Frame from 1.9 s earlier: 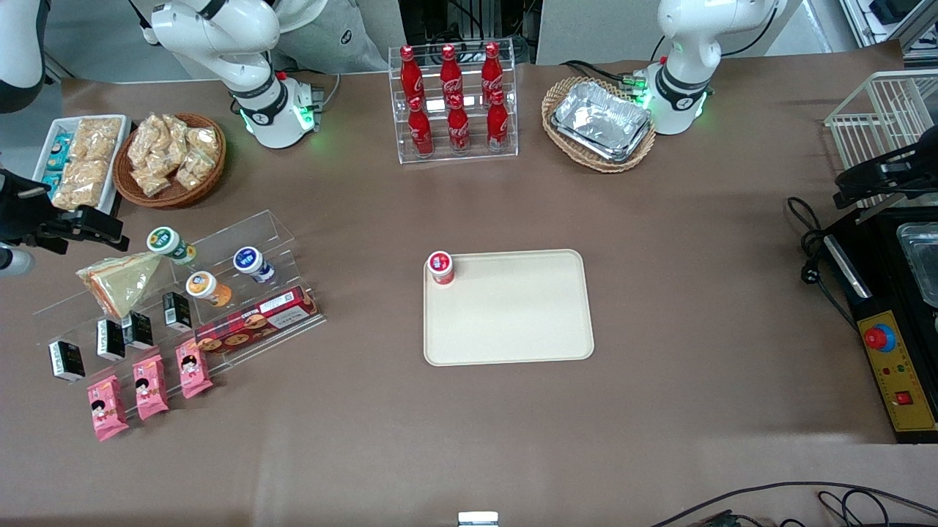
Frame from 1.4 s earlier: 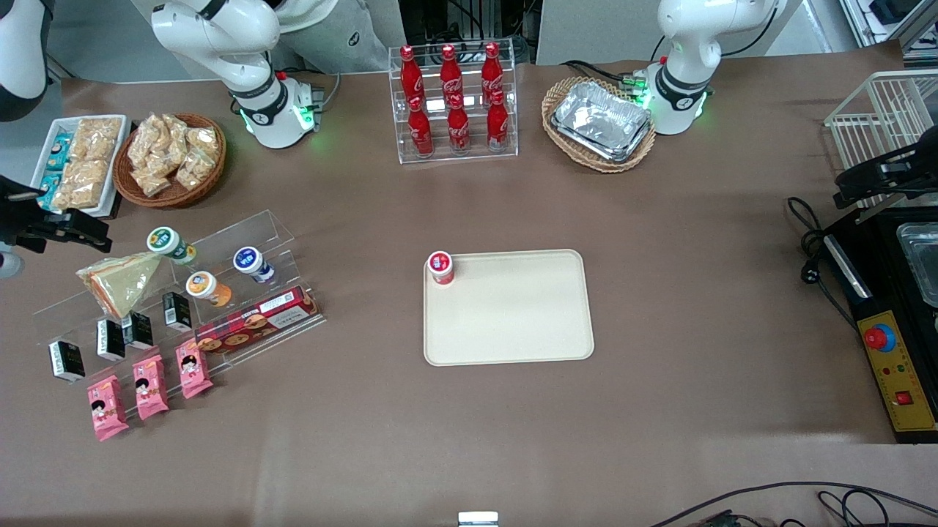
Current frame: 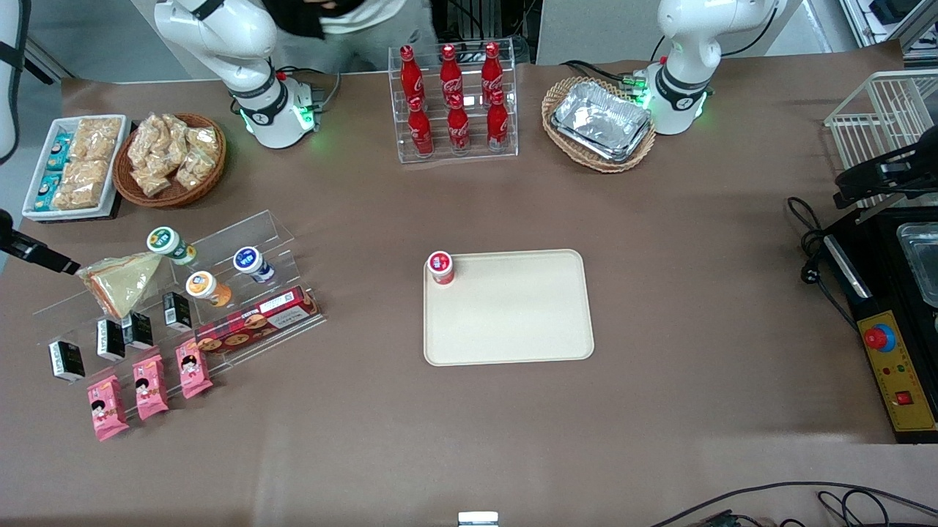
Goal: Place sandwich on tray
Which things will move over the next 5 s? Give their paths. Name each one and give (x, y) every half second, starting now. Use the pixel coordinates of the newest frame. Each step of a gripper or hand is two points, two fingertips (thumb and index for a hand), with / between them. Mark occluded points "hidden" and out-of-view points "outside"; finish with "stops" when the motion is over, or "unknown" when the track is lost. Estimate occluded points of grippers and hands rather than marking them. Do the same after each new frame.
wrapped triangular sandwich: (122, 280) (122, 280) (122, 280) (122, 280) (122, 280) (109, 279) (125, 272) (190, 260) (256, 247) (336, 247) (436, 263)
gripper: (37, 251)/(75, 270) (64, 257)/(97, 276) (85, 263)/(116, 281) (94, 269)/(125, 287) (103, 277)/(125, 289) (105, 281)/(118, 288) (51, 272)/(66, 279) (73, 256)/(85, 262) (196, 249)/(207, 258) (325, 242)/(334, 253) (421, 259)/(428, 270)

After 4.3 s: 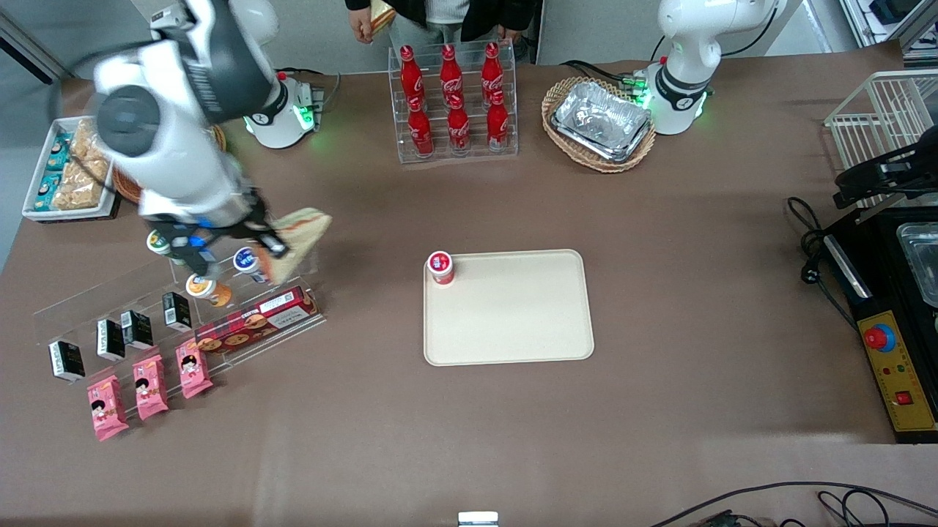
wrapped triangular sandwich: (293, 240) (393, 256) (448, 277) (465, 303) (480, 323) (490, 330) (495, 333) stops
gripper: (271, 242)/(281, 252) (391, 253)/(399, 264) (444, 273)/(449, 284) (461, 299)/(465, 311) (469, 316)/(471, 328) (483, 322)/(484, 334) (490, 326)/(491, 338) (488, 328)/(489, 340) (483, 328)/(482, 354) (479, 326)/(478, 363) (481, 326)/(481, 363)

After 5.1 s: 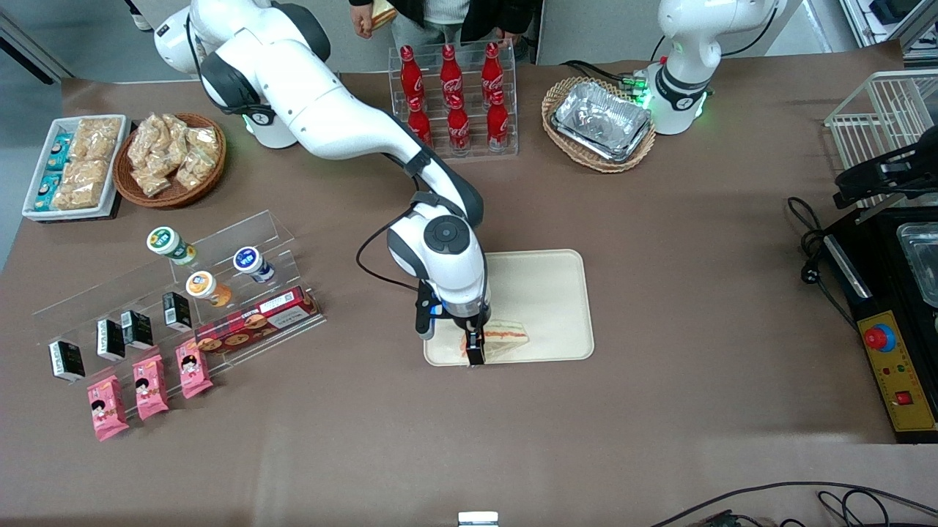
wrapped triangular sandwich: (380, 13) (382, 13) (385, 11) (404, 9) (421, 10) (435, 11) (449, 12) (456, 15) (465, 15) (480, 19) (490, 15)
hand on the left: (372, 23)/(368, 37) (374, 23)/(371, 37) (379, 22)/(375, 35) (408, 23)/(404, 36) (426, 18)/(423, 30) (439, 12)/(440, 22) (450, 7)/(453, 16) (453, 7)/(450, 19) (459, 6)/(457, 18) (477, 14)/(473, 28) (487, 14)/(479, 26)
hand on the right: (500, 35)/(507, 44) (503, 31)/(509, 41) (479, 22)/(480, 35) (451, 7)/(456, 16) (451, 6)/(454, 14) (459, 7)/(457, 17) (465, 9)/(459, 17) (469, 2)/(463, 8) (474, 6)/(471, 15) (489, 5)/(486, 12) (500, 2)/(497, 8)
gripper: (481, 325)/(481, 362) (468, 318)/(472, 356) (447, 304)/(455, 345) (409, 302)/(428, 341) (372, 299)/(405, 329) (349, 302)/(391, 323) (325, 310)/(372, 317) (299, 319)/(348, 314) (261, 324)/(311, 315) (162, 325)/(216, 318) (87, 300)/(144, 291)

